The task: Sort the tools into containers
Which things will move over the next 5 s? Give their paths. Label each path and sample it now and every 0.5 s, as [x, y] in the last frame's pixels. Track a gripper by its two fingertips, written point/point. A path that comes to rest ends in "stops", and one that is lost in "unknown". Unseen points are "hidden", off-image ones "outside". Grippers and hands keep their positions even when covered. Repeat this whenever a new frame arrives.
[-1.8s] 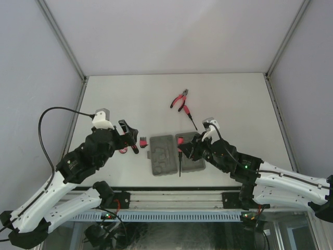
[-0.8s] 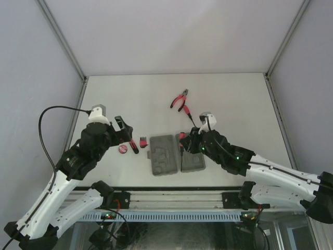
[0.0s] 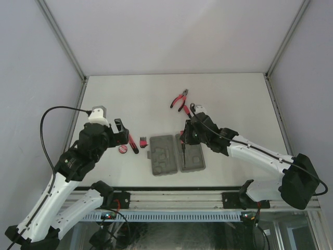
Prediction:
robot's left gripper: [108, 133]/[127, 130] [108, 133]/[127, 130] [108, 132]/[127, 129] [107, 132]/[125, 129] [106, 131]/[124, 128] [106, 131]/[124, 128] [107, 132]/[125, 129] [107, 133]/[125, 129] [116, 143]/[132, 138] [115, 144]/[130, 137] [119, 149]/[132, 142]

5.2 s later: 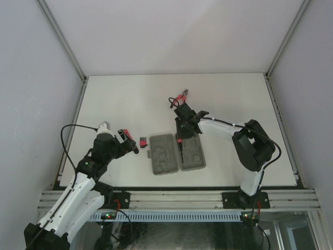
red-handled screwdriver: [180, 145] [180, 146] [180, 146] [180, 147] [180, 147] [180, 147] [180, 147] [180, 147] [177, 148] [175, 149] [179, 154]
robot's right gripper: [178, 138]/[181, 138] [178, 140]/[180, 139] [177, 139]/[180, 139] [176, 135]/[180, 135] [177, 138]/[179, 138] [178, 142]/[179, 142] [178, 143]/[180, 142] [179, 143]/[180, 143] [177, 145]/[177, 145] [176, 146]/[176, 146] [176, 143]/[182, 142]

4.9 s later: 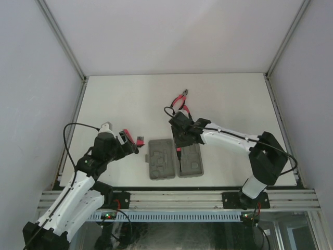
red-handled screwdriver: [190, 116] [190, 116] [190, 116] [190, 116] [190, 116] [190, 116] [191, 116] [200, 115] [194, 130] [185, 148] [175, 155]
robot's left gripper: [121, 151]/[134, 145] [115, 140]/[130, 136] [112, 138]/[128, 136] [113, 137]/[128, 135] [113, 137]/[128, 135] [113, 137]/[128, 135] [113, 137]/[129, 135] [114, 136]/[129, 135] [115, 136]/[131, 135] [130, 137]/[145, 138] [138, 136]/[152, 135]
robot's right gripper: [176, 145]/[181, 144] [187, 125]/[194, 124] [191, 113]/[200, 113] [185, 104]/[193, 103] [186, 110]/[193, 108] [189, 112]/[192, 111] [190, 111]/[192, 111] [198, 107]/[201, 106] [196, 117]/[199, 116] [182, 139]/[185, 139] [171, 149]/[173, 148]

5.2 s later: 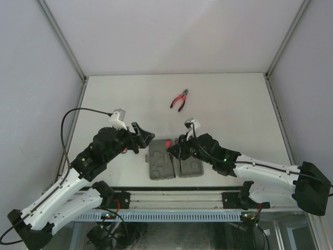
red-handled screwdriver: [171, 157] [171, 144] [170, 136] [171, 134] [170, 136] [168, 137] [166, 139] [165, 140] [166, 142] [170, 144] [175, 150]
robot's left gripper: [141, 135]/[154, 134] [151, 142]/[162, 145] [163, 152]/[169, 155] [168, 153]/[168, 153] [167, 154]/[167, 154] [164, 156]/[164, 156] [161, 156]/[161, 156] [160, 158]/[160, 158] [160, 158]/[160, 158] [161, 161]/[161, 161] [166, 165]/[166, 165]
robot's right gripper: [167, 149]/[170, 148] [171, 133]/[173, 132] [170, 129]/[172, 129] [171, 127]/[173, 127] [172, 128]/[175, 128] [181, 128]/[190, 129] [191, 127]/[203, 122] [184, 138]/[195, 125] [181, 153]/[185, 133] [181, 158]/[178, 140] [181, 156]/[176, 142]

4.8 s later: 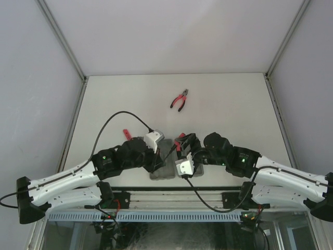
red-handled screwdriver: [173, 147] [176, 154] [176, 152] [176, 148] [174, 144] [166, 143] [157, 146] [152, 149] [151, 151] [152, 153] [153, 155]
robot's left gripper: [165, 163]/[165, 163] [167, 167]/[167, 167] [166, 165]/[169, 169] [155, 152]/[163, 159] [138, 141]/[149, 146] [136, 139]/[147, 142] [141, 136]/[151, 140] [147, 136]/[153, 139] [148, 137]/[150, 138] [151, 138]/[151, 138] [152, 140]/[152, 140]
robot's right gripper: [179, 157]/[175, 141] [183, 153]/[180, 144] [186, 150]/[185, 146] [186, 150]/[185, 146] [179, 148]/[181, 144] [171, 148]/[173, 145] [157, 156]/[159, 154] [153, 160]/[155, 157] [153, 161]/[155, 158] [154, 162]/[155, 159] [156, 160]/[162, 152]

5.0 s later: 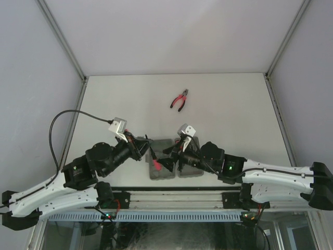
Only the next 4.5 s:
red-handled screwdriver: [153, 155] [154, 155] [155, 155] [155, 155] [160, 150] [168, 146] [178, 142] [188, 138] [188, 145] [186, 153]
robot's left gripper: [153, 140]/[153, 140] [154, 141]/[154, 141] [155, 141]/[155, 141] [155, 141]/[155, 141] [152, 139]/[158, 142] [148, 138]/[156, 140] [137, 134]/[145, 134] [130, 137]/[140, 136] [124, 139]/[138, 139] [121, 141]/[138, 140]
robot's right gripper: [156, 160]/[162, 152] [155, 163]/[160, 156] [156, 164]/[160, 159] [155, 165]/[159, 161] [160, 159]/[162, 157] [168, 156]/[171, 154] [178, 151]/[181, 150] [187, 146]/[190, 146] [189, 155]/[193, 154] [185, 161]/[188, 161]

